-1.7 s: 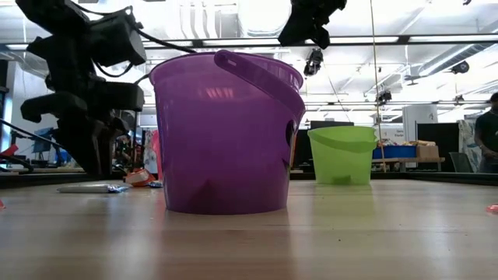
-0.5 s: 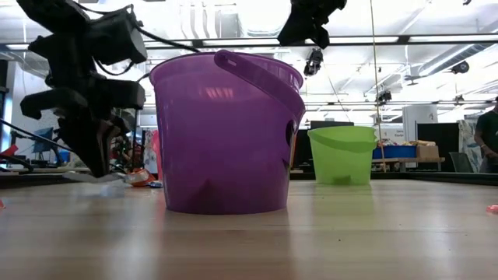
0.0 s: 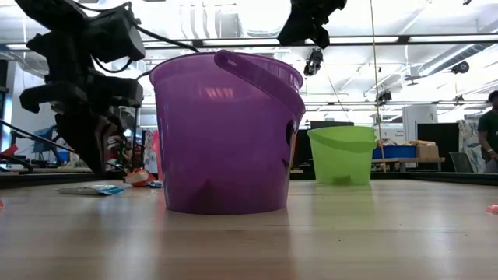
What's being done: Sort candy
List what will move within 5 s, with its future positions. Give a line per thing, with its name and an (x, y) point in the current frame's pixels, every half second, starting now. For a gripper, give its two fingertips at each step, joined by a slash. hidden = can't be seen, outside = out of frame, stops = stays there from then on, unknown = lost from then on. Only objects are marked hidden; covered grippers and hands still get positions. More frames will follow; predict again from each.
silver and blue candy bar: (90, 190) (89, 190) (88, 190) (88, 188) (91, 178) (94, 165) hidden hidden hidden hidden hidden
robot's left gripper: (98, 171)/(97, 171) (96, 175)/(83, 173) (84, 196)/(70, 197) (83, 196)/(81, 196) (85, 189)/(84, 189) (112, 144)/(111, 144) (163, 81)/(163, 81) (194, 54)/(194, 54) (207, 53)/(208, 54) (209, 55)/(210, 55) (208, 51)/(212, 48)
robot's right gripper: (279, 41)/(281, 43) (279, 40)/(280, 43) (278, 40)/(280, 43) (279, 40)/(280, 43) (278, 40)/(280, 43) (278, 40)/(280, 43) (264, 24)/(266, 29) (226, 20)/(231, 33) (216, 40)/(223, 53) (221, 50)/(221, 51) (253, 60)/(254, 61)

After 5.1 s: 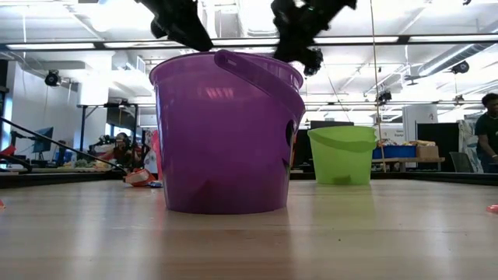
orange and white candy packet: (139, 177) (139, 177) (139, 177) (139, 177) (139, 177) (139, 177) (139, 177) (138, 178) (133, 176) (128, 175) (140, 179)
robot's left gripper: (206, 50)/(210, 47) (205, 62)/(206, 60) (203, 60)/(204, 58) (172, 81)/(173, 80) (128, 127)/(129, 125) (129, 147)/(137, 145) (129, 159)/(144, 157) (126, 176)/(137, 176) (128, 177)/(128, 177) (135, 115)/(135, 115) (135, 85)/(135, 85)
robot's right gripper: (270, 67)/(270, 67) (336, 89)/(336, 89) (345, 93)/(347, 94) (340, 90)/(347, 93) (326, 79)/(333, 84) (322, 78)/(330, 82) (321, 78)/(329, 82) (321, 78)/(329, 82) (321, 78)/(328, 82) (319, 77)/(327, 82) (314, 75)/(322, 80)

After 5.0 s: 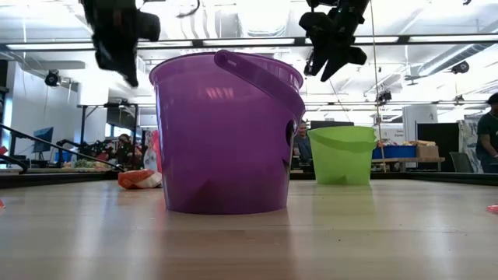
robot's left gripper: (135, 85)/(135, 85) (138, 154)/(148, 148) (133, 180)/(144, 181) (138, 174)/(139, 173) (178, 79)/(179, 78) (177, 115)/(179, 114) (178, 109)/(185, 106) (179, 65)/(183, 55) (172, 33)/(174, 19) (179, 21)/(181, 6) (182, 22)/(182, 8)
robot's right gripper: (314, 75)/(322, 80) (312, 74)/(320, 80) (310, 73)/(317, 79) (310, 73)/(317, 79) (310, 73)/(317, 79) (309, 73)/(317, 78) (309, 72)/(317, 77) (344, 52)/(354, 62) (406, 26)/(419, 43) outside outside/(496, 143)

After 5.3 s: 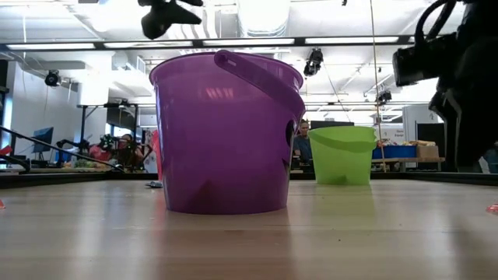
orange candy packet: (494, 208) (494, 208) (494, 208) (494, 208) (494, 208) (494, 208) (494, 207) (493, 198) (459, 152) (332, 67) (241, 46)
robot's left gripper: (199, 20)/(200, 5) (196, 18)/(197, 4) (192, 21)/(192, 9) (190, 23)/(191, 11) (188, 25)/(189, 13) (188, 25)/(188, 14) (178, 33)/(177, 23) (162, 16)/(162, 5) (141, 15)/(141, 5) (139, 17)/(140, 9) (139, 22)/(141, 15)
robot's right gripper: (465, 166)/(456, 166) (449, 151)/(444, 157) (460, 142)/(456, 151) (487, 140)/(481, 153) (476, 132)/(475, 148) (490, 129)/outside outside outside outside (303, 53)/(303, 53) (240, 51)/(241, 51)

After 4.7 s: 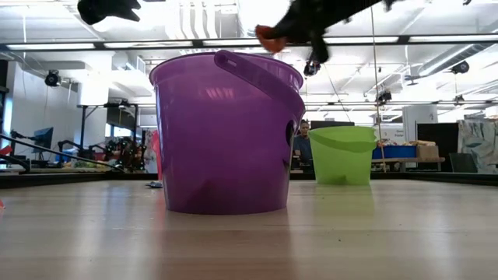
orange candy packet: (270, 38) (222, 51) hidden hidden hidden hidden hidden hidden hidden hidden hidden
robot's left gripper: (139, 18)/(140, 10) (137, 25)/(141, 18) (137, 35)/(142, 29) (143, 44)/(149, 41) (143, 45)/(149, 42) (135, 53)/(142, 49) (133, 66)/(139, 61) (132, 82)/(137, 76) (160, 125)/(162, 118) (149, 157)/(159, 154) (147, 185)/(158, 185)
robot's right gripper: (267, 41)/(267, 41) (225, 57)/(225, 58) (208, 78)/(208, 78) (195, 105)/(196, 105) (192, 109)/(194, 110) (191, 113)/(198, 117) (200, 120)/(211, 128) (210, 82)/(220, 91) (225, 46)/(234, 58) (230, 37)/(239, 48) (230, 39)/(240, 49)

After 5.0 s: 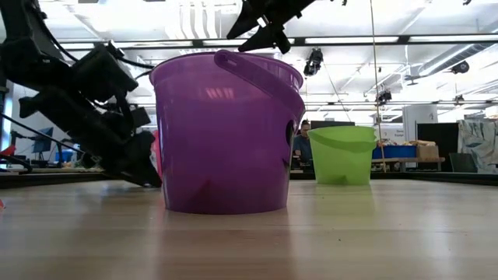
small silver and dark blue candy: (156, 184) (156, 184) (158, 184) hidden hidden hidden (195, 52) hidden (332, 116) (339, 121) hidden
robot's left gripper: (147, 185)/(158, 185) (149, 186)/(158, 186) (155, 187)/(155, 187) (166, 140)/(166, 140) (184, 79)/(184, 79) (188, 57)/(188, 57) (189, 56)/(189, 56) (188, 57)/(189, 57) (165, 86)/(168, 85) (158, 88)/(161, 85) (132, 76)/(134, 73)
robot's right gripper: (230, 39)/(240, 49) (231, 39)/(241, 50) (231, 39)/(241, 50) (232, 42)/(242, 52) (222, 27)/(231, 39) (213, 38)/(222, 50) (203, 44)/(211, 55) (207, 49)/(208, 50) (311, 103)/(312, 103) (337, 118)/(339, 117) (323, 115)/(332, 115)

